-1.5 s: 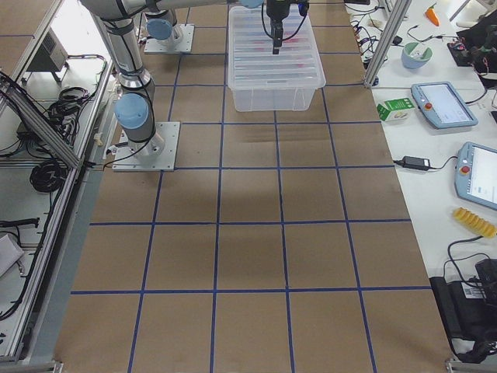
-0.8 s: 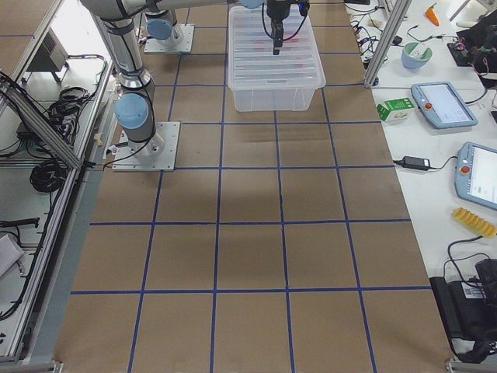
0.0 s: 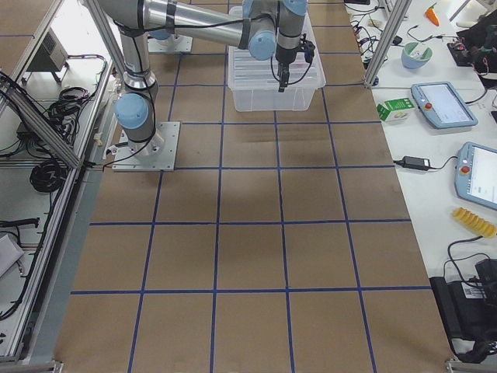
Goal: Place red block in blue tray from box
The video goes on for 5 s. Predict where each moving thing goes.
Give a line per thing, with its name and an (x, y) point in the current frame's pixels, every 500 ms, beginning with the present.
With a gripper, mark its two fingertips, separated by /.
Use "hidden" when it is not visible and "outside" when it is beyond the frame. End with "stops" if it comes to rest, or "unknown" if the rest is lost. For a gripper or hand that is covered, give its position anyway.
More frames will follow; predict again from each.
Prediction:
clear plastic box lid: (274, 47) (275, 54) (275, 61) (276, 67) (276, 72) (276, 77) stops
robot's left gripper: outside outside outside outside outside outside outside/(261, 4) (256, 17)/(255, 26) (255, 28)/(255, 38) (253, 35)/(253, 45) (253, 37)/(253, 47)
robot's right gripper: (280, 76)/(281, 92) (279, 87)/(280, 102) (279, 98)/(283, 111) (281, 116)/(284, 130) (280, 124)/(283, 139) (281, 121)/(284, 136) (286, 91)/(289, 107) (277, 55)/(278, 71) (275, 49)/(274, 65) stops

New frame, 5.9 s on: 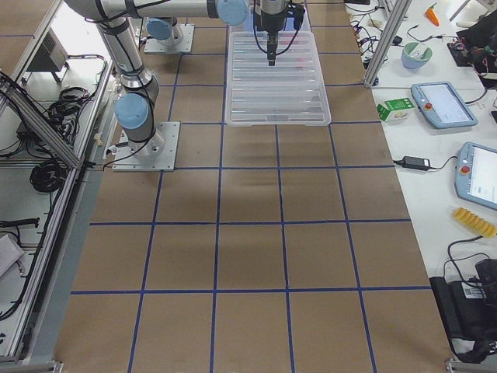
clear plastic box lid: (276, 78) (276, 78) (276, 78) (276, 78) (276, 78) (276, 78) (276, 78) (276, 78) (275, 68) (275, 59) (275, 53)
robot's left gripper: (257, 40)/(257, 50) (258, 44)/(258, 52) (259, 46)/(259, 49) (264, 31)/(264, 34) (269, 3)/(269, 6) outside (264, 12)/(264, 15) (265, 17)/(264, 21) (271, 3)/(269, 11) outside outside
robot's right gripper: (273, 49)/(272, 65) (273, 49)/(272, 66) (273, 49)/(272, 66) (274, 49)/(272, 65) (277, 58)/(277, 74) (277, 93)/(280, 112) (276, 126)/(278, 147) (271, 133)/(272, 154) (271, 124)/(271, 143) (274, 109)/(273, 127) (276, 95)/(276, 112)

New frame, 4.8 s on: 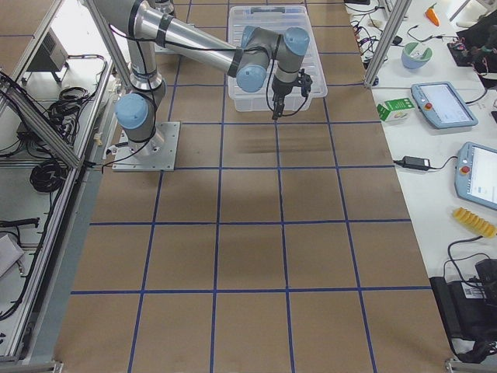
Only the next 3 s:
robot's right gripper: (275, 102)/(274, 119) (276, 90)/(276, 106) (284, 80)/(284, 97) (287, 46)/(287, 62) (282, 42)/(283, 57) stops

